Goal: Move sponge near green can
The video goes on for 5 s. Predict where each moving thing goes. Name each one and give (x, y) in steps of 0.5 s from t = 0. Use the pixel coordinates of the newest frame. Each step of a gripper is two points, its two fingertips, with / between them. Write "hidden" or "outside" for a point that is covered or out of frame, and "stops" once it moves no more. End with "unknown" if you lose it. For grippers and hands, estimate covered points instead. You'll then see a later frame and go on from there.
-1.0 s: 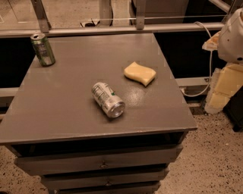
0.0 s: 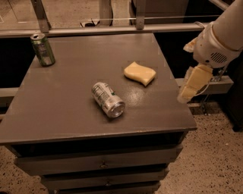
yellow sponge: (140, 74) (140, 74) (140, 74) (139, 72) (136, 69) (133, 57) (131, 52) (123, 50) (106, 43) (91, 45) (78, 48)
robot gripper: (181, 101)/(181, 92) (160, 91)/(162, 82) (147, 83)/(149, 74) (138, 82)/(142, 72) (136, 79)/(138, 72) (136, 66)/(137, 59) (134, 61)/(135, 54) (126, 58)/(128, 52) (109, 51)/(111, 45) (94, 52)/(96, 46) (82, 55)/(84, 49)

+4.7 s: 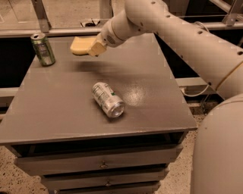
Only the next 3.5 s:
yellow sponge: (86, 46) (74, 50) (64, 53) (59, 57) (62, 61) stops
green can: (43, 50) (43, 50) (40, 50) (38, 50) stops
robot gripper: (89, 53)/(91, 47) (78, 56)/(80, 50) (69, 60)/(70, 53) (63, 64)/(65, 56) (62, 67)/(64, 56) (62, 70)/(65, 59) (76, 64)/(78, 56) (89, 59)/(91, 52)

